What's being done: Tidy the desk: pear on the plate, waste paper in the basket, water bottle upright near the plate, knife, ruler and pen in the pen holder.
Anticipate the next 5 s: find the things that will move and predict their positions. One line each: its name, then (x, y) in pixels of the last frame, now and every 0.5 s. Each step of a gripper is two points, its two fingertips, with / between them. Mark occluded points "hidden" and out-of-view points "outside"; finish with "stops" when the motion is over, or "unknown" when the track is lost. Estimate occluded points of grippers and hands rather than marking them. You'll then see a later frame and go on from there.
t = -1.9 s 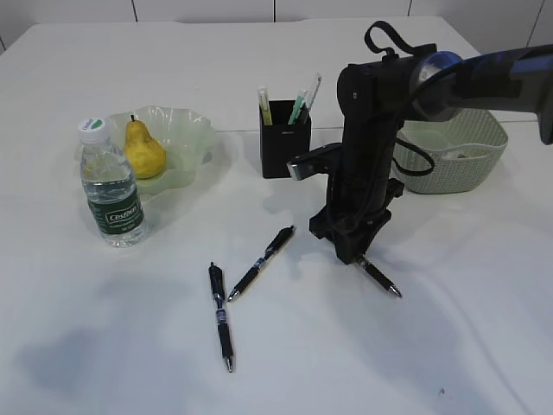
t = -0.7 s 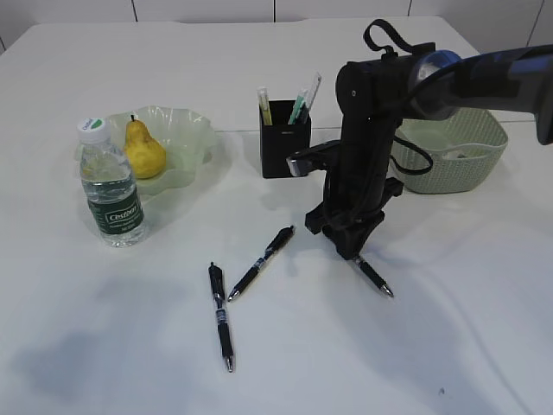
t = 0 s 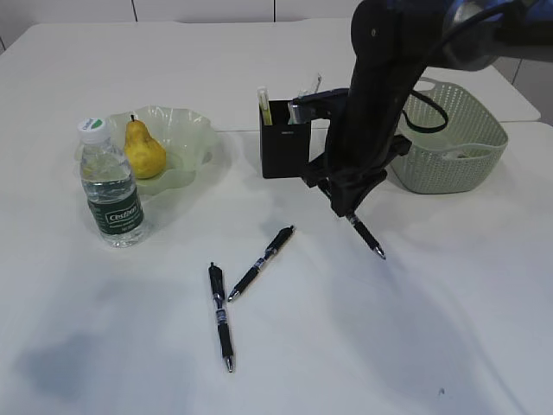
black pen: (352, 219) (355, 170) (336, 128) (318, 81) (302, 28) (298, 22) (292, 43) (285, 63) (283, 70) (282, 70) (282, 82)
robot's right gripper: (340, 212)/(347, 208) (342, 161)/(350, 158) (319, 108)/(327, 106) (306, 72)/(314, 69) outside outside (287, 30)/(295, 28) (281, 59)/(289, 56) (278, 66)/(286, 64) (277, 66)/(285, 64) (277, 78)/(284, 76)

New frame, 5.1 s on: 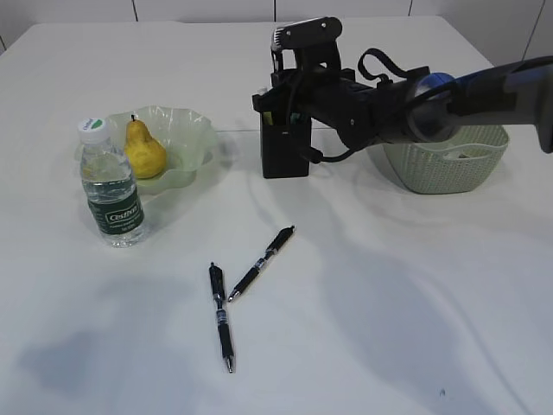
black pen: (282, 84) (282, 86) (272, 124) (271, 125) (271, 125) (271, 125) (271, 125) (271, 125) (271, 125) hidden hidden
robot's right gripper: (277, 81)/(284, 79) (276, 86)/(286, 84) (270, 83)/(288, 81) (267, 47)/(285, 46) (284, 38)/(305, 36) (296, 103)/(318, 103) (270, 118)/(298, 121) (251, 163)/(291, 174) (266, 194)/(301, 206) (252, 235)/(285, 248) (254, 247)/(287, 259)

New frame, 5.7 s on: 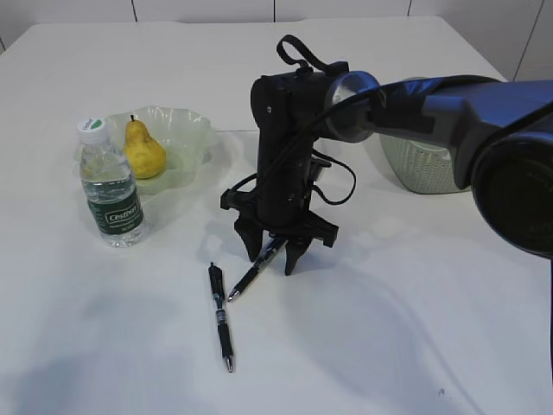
black pen: (261, 263) (267, 266) (270, 257) (272, 244) (271, 203) (269, 140) (270, 80) (290, 34) (280, 35) (276, 52) (278, 67)
robot's right gripper: (256, 257)/(288, 269) (261, 260)/(282, 268) (270, 262)/(277, 264) (261, 264)/(268, 265) (290, 193)/(298, 192) (283, 133)/(290, 131) (275, 61)/(282, 59) (289, 18)/(296, 16) (276, 19)/(282, 17) (273, 53)/(278, 51) (276, 73)/(282, 71)

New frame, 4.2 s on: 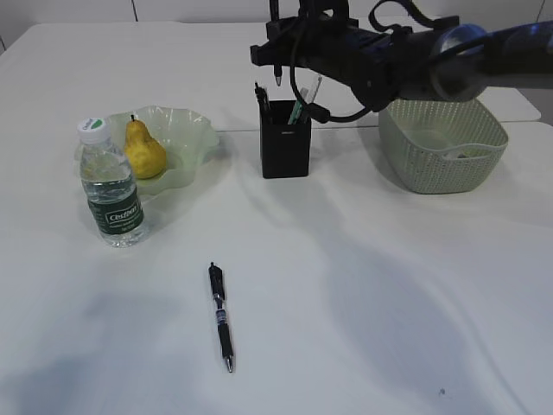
black pen: (276, 36) (276, 59) (279, 73) (278, 113) (278, 124) (278, 124) hidden hidden hidden hidden hidden
robot's right gripper: (273, 33)/(279, 31) (275, 62)/(281, 60) (277, 74)/(282, 73) (276, 86)/(290, 82) (285, 96)/(305, 91) (296, 55)/(319, 56) (254, 120)/(279, 117) (199, 167)/(227, 166) (235, 265)/(263, 262) (206, 295)/(235, 286) (198, 293)/(226, 285)

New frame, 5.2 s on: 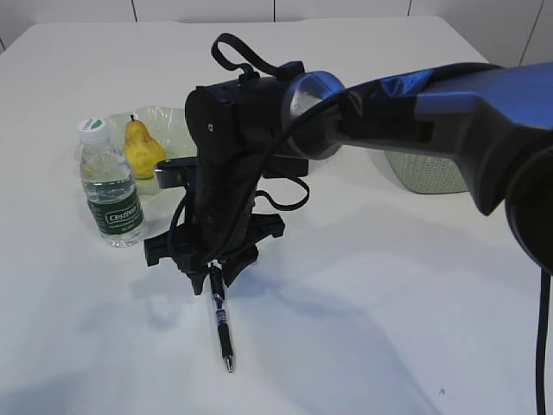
black pen: (221, 316) (221, 316) (221, 316) (221, 316) (224, 315) (235, 310) (220, 257) (216, 170) (230, 82) (243, 63) (257, 44)
robot's right gripper: (195, 288)/(223, 280) (197, 295)/(225, 287) (199, 305)/(227, 296) (204, 309)/(231, 300) (204, 309)/(231, 300) (226, 302)/(234, 299) (199, 250)/(208, 247) (209, 163)/(217, 159) (210, 54)/(218, 49) (243, 35)/(250, 30) (256, 21)/(263, 18)

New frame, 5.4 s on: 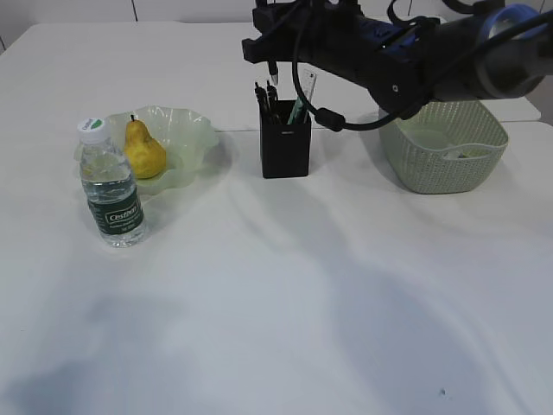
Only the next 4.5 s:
black pen: (268, 29) (267, 48) (278, 67) (282, 84) (285, 91) (286, 109) (287, 126) stops
robot's right gripper: (262, 17)/(269, 14) (263, 28)/(270, 26) (273, 68)/(279, 66) (282, 79)/(288, 78) (282, 84)/(289, 82) (279, 85)/(293, 81) (281, 89)/(296, 84) (295, 50)/(312, 45) outside outside

